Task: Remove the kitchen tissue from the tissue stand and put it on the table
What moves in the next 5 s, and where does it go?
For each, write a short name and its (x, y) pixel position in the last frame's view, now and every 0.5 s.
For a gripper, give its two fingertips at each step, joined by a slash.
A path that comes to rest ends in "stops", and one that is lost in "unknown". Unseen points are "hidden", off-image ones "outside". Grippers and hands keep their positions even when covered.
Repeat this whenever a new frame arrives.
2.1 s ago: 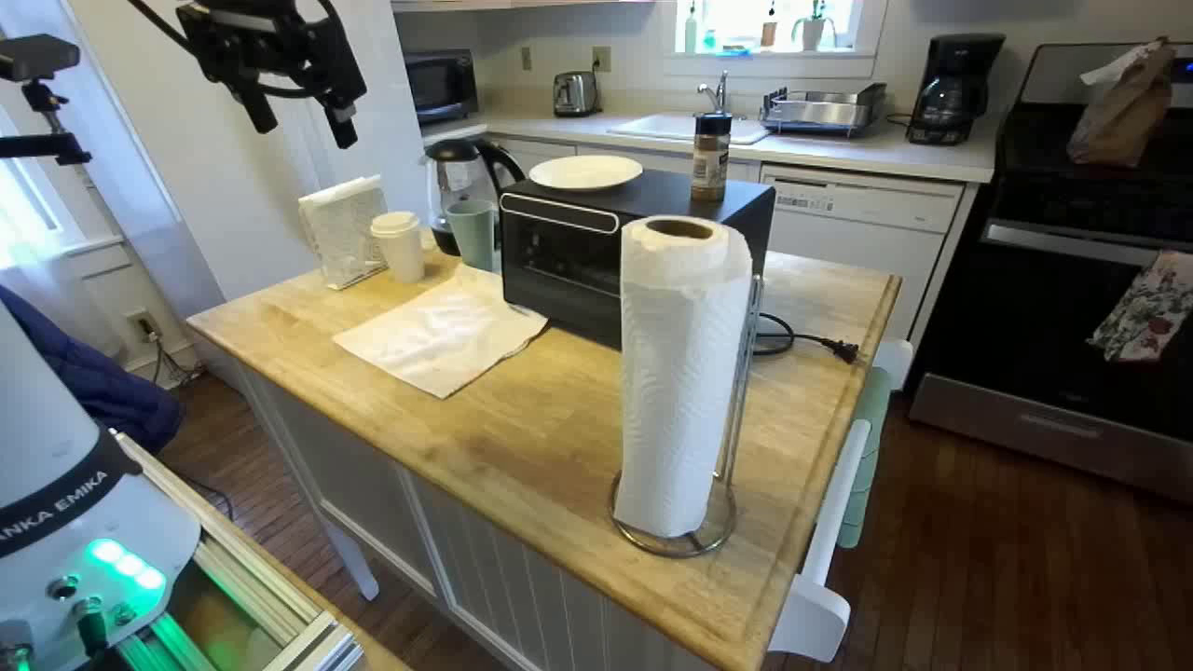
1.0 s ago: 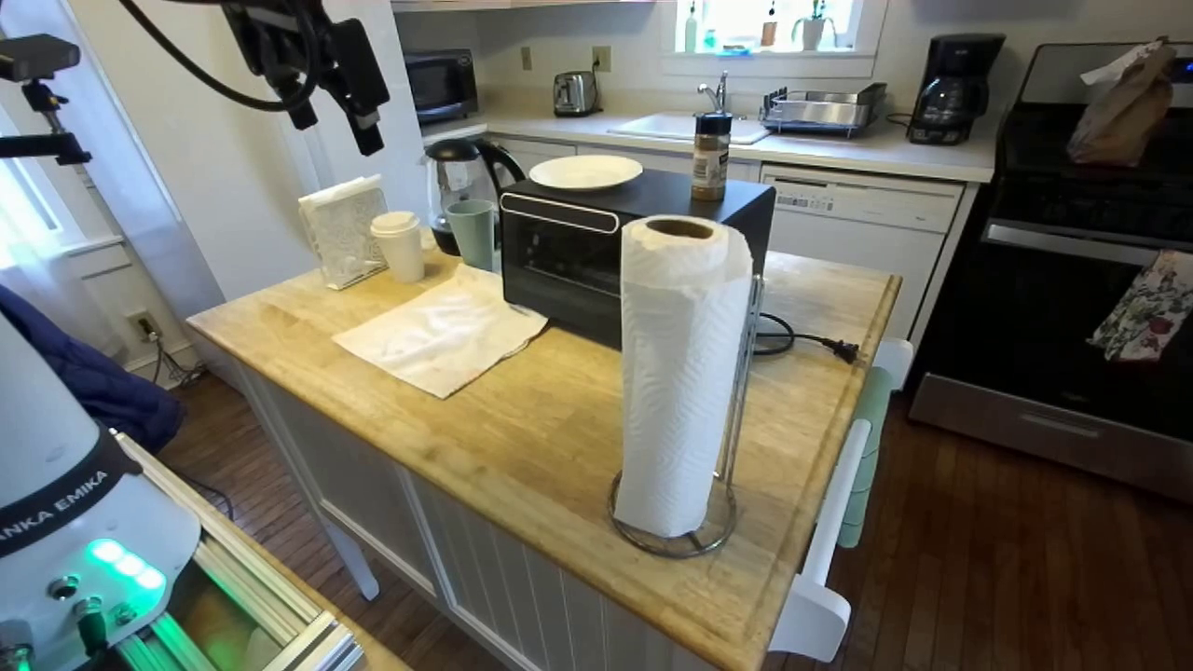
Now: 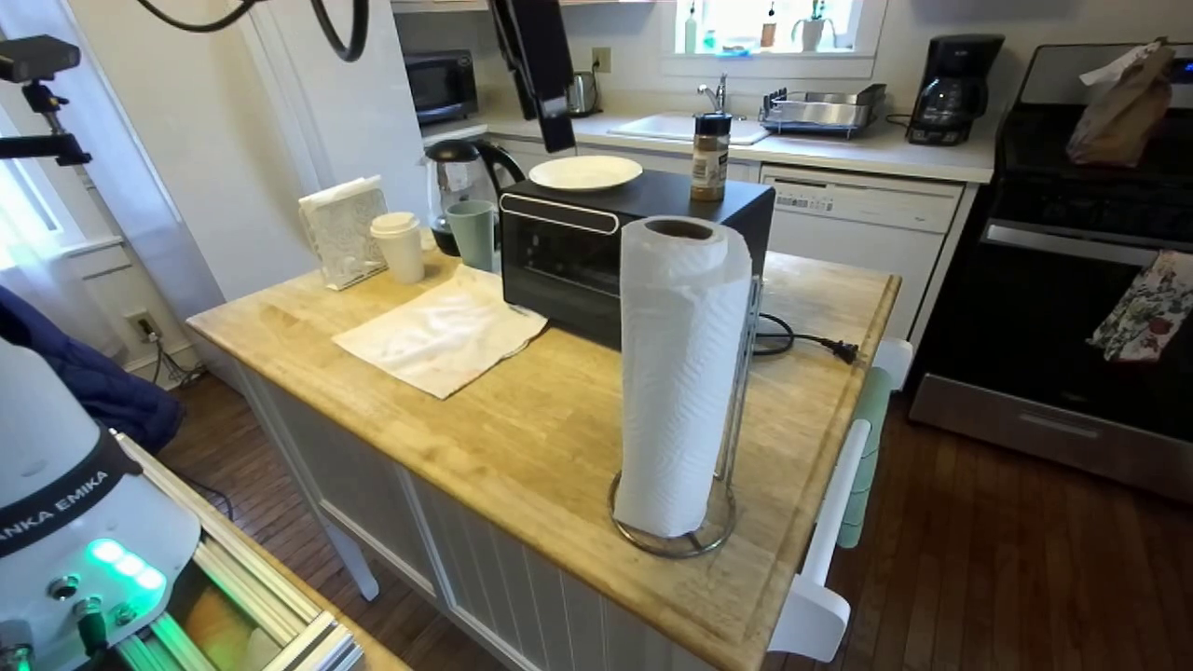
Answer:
white paper towel roll: (675, 376) (675, 376) (675, 376) (675, 376) (676, 376) (682, 376) (677, 376) (676, 375) (679, 370) (699, 368) (708, 345)
gripper: (561, 147)/(539, 119) (585, 165)/(570, 135) (623, 202)/(624, 163) (675, 212)/(671, 172) (695, 223)/(691, 187) (706, 222)/(701, 191) (702, 226)/(696, 186) (684, 235)/(682, 197) (686, 239)/(686, 216) (696, 219)/(696, 218) (697, 217)/(697, 215)

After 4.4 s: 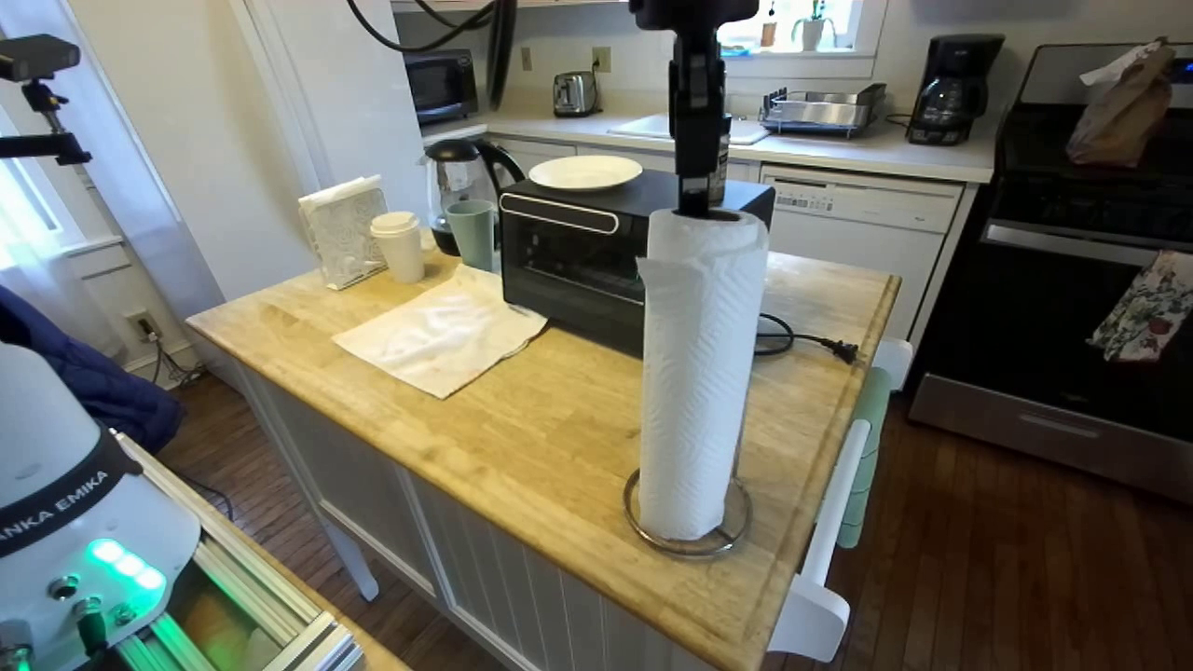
white paper towel roll: (697, 373) (706, 350) (715, 327) (721, 281) (724, 200) (744, 121) (760, 48) (696, 54) (604, 89) (545, 134) (551, 202)
metal wire paper towel stand: (703, 399) (708, 399) (714, 399) (718, 399) (719, 399) (732, 401) (740, 411) stops
gripper: (695, 222)/(695, 217) (696, 218)/(696, 217) (705, 195)/(705, 193) (713, 111)/(713, 110) (708, 1)/outside outside outside outside outside outside (550, 115)/(549, 115)

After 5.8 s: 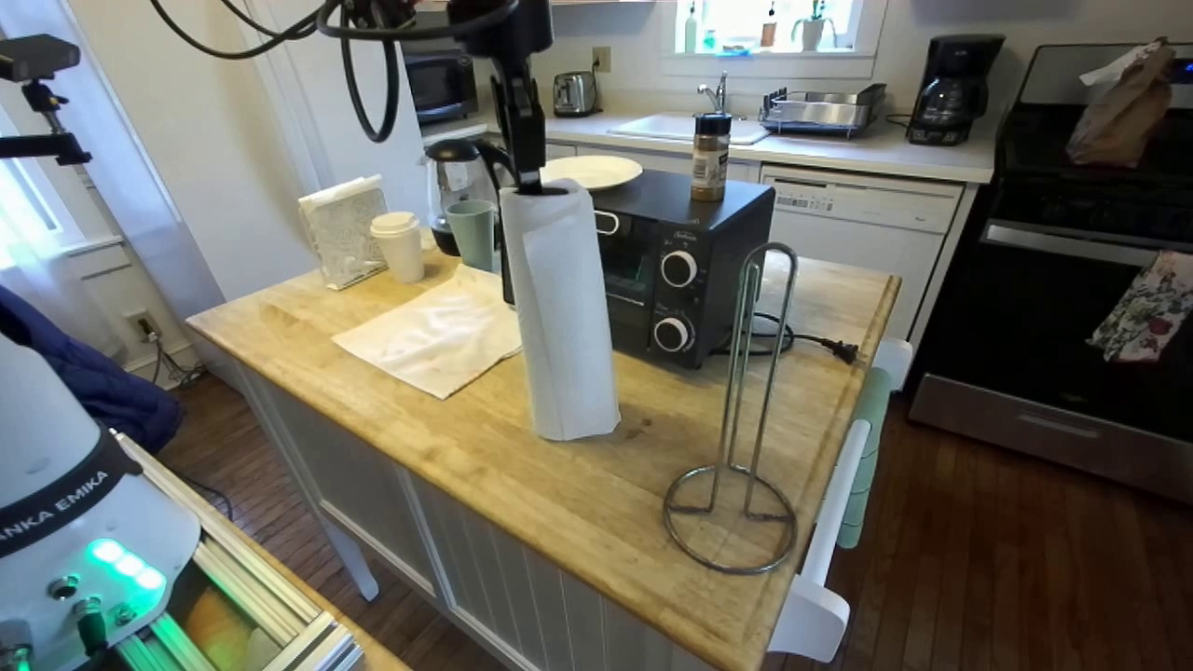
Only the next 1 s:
gripper: (534, 204)/(530, 196) (541, 162)/(531, 134) (548, 109)/(536, 71)

